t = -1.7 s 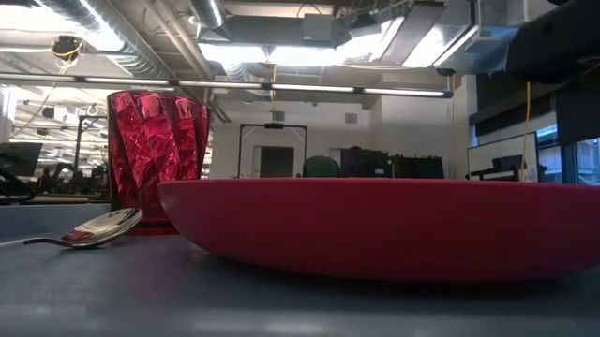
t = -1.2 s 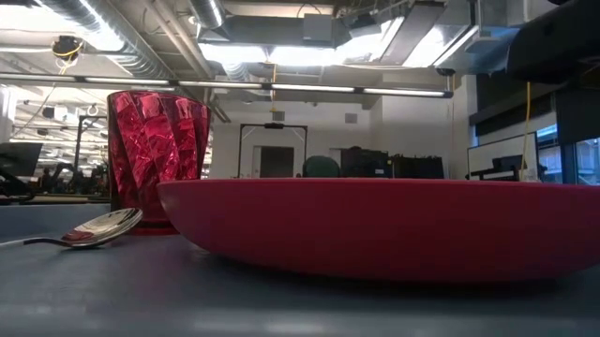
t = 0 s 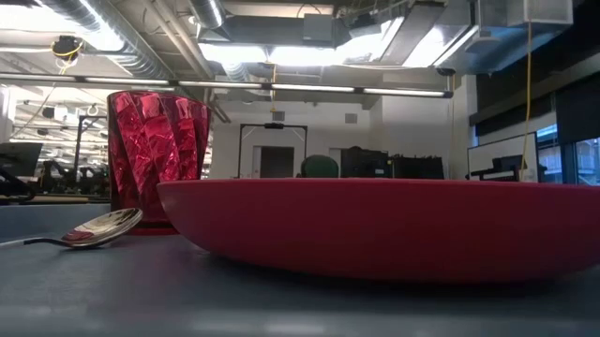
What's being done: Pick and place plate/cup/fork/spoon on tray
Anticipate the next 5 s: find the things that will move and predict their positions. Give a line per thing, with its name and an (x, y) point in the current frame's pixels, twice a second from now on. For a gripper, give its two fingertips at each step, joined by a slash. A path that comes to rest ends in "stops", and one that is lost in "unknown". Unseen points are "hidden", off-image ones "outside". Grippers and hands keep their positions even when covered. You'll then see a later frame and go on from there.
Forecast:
robot's right gripper: outside outside outside outside outside outside outside outside outside (508, 77)/(501, 79) (506, 78)/(499, 82)

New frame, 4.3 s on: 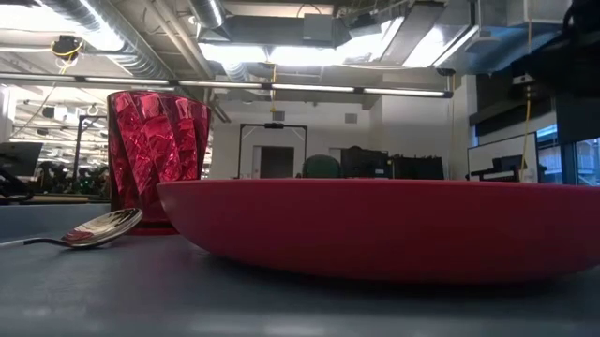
robot's left gripper: outside outside outside (62, 22)/(51, 6) (59, 94)/(50, 80) outside outside outside outside outside outside
robot's right gripper: (539, 64)/(528, 67) (505, 79)/(498, 82) stops

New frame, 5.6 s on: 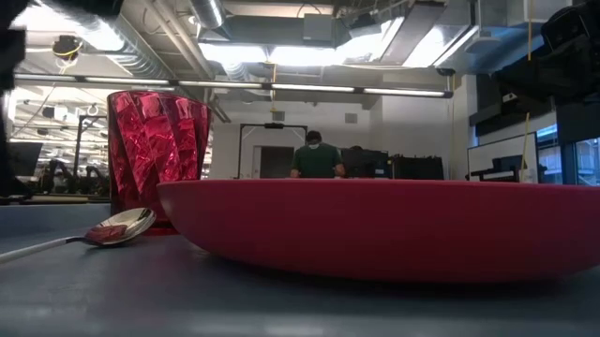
robot's left gripper: outside outside outside outside outside outside outside (9, 24)/(8, 23) (21, 41)/(20, 41) (51, 33)/(51, 33) (108, 54)/(108, 54)

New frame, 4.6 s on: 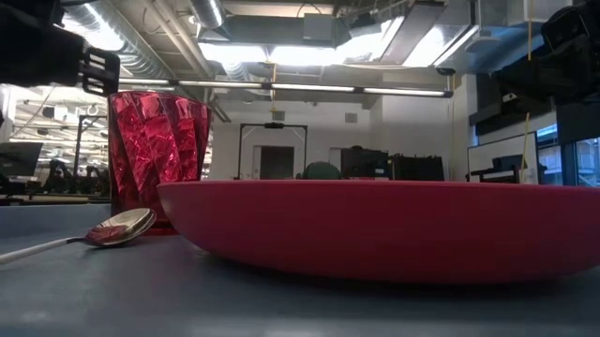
robot's left gripper: (73, 37)/(72, 37) (116, 57)/(115, 57) (140, 69)/(140, 69) stops

